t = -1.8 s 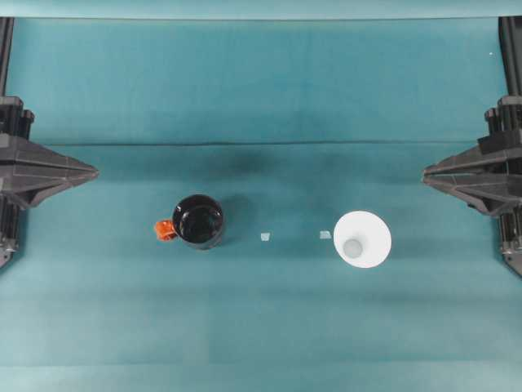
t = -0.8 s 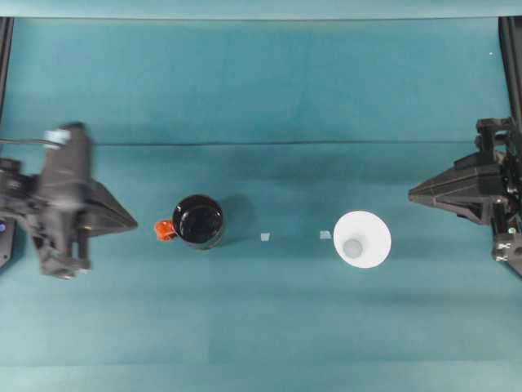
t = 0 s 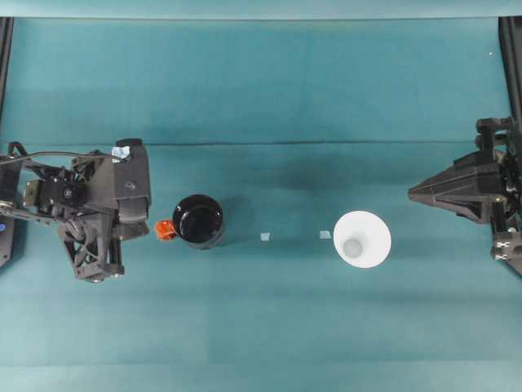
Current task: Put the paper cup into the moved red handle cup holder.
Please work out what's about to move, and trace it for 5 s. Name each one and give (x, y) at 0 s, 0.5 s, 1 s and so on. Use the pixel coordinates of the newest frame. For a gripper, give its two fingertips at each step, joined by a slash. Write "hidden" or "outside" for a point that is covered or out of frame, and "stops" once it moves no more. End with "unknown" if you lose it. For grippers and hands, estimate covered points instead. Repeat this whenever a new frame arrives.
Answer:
black cup holder with red handle: (194, 223) (194, 223) (194, 223) (194, 223) (194, 222) (195, 227) (205, 224) (248, 218) (261, 220) stops
robot's left gripper: (150, 227)/(150, 238) (153, 210)/(156, 263) (172, 196)/(179, 245) (169, 199)/(175, 247) (173, 202)/(179, 249) (178, 230)/(178, 243) (183, 229)/(182, 242) (228, 216)/(227, 230) (249, 221)/(248, 234) (245, 222)/(245, 235) (238, 223)/(237, 236)

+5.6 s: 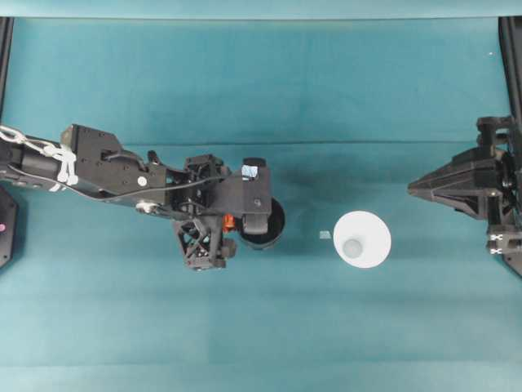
white paper cup: (362, 239) (362, 239) (362, 239) (362, 239) (358, 240) (334, 235) (288, 217) (254, 201) (254, 211) (258, 220) (266, 229)
robot's left gripper: (240, 204)/(239, 253) (229, 194)/(227, 247) (177, 189)/(175, 243) (172, 190)/(171, 244) (169, 192)/(168, 245) stops
robot's right gripper: (414, 186)/(414, 186) (414, 199)/(414, 199) (380, 222)/(388, 196) (361, 244)/(381, 197) (360, 232)/(371, 208) (351, 223)/(351, 223) (326, 198)/(326, 198) (260, 175)/(260, 175) (257, 188)/(257, 188) (264, 200)/(264, 200) (260, 210)/(269, 194)

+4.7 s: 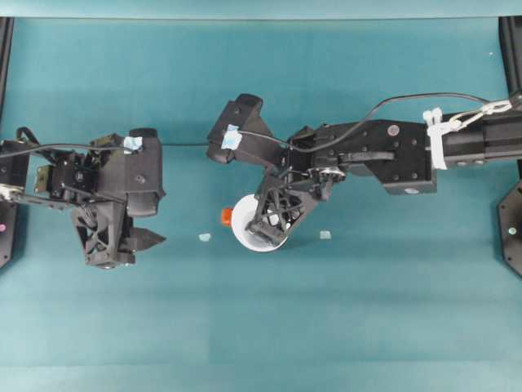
robot's right gripper: (265, 200)/(265, 200) (253, 227)/(275, 184) (243, 224)/(266, 177) (260, 236)/(278, 180) (288, 254)/(295, 193) (324, 243)/(326, 182) (331, 239)/(334, 179) (335, 237)/(338, 181) (336, 236)/(339, 180) (335, 235)/(338, 180) (335, 230)/(339, 175)

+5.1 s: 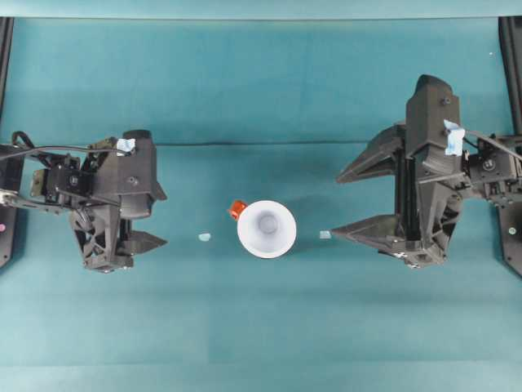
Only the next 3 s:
robot's left gripper: (169, 195)/(168, 248) (168, 196)/(168, 249) (158, 198)/(158, 251) stops

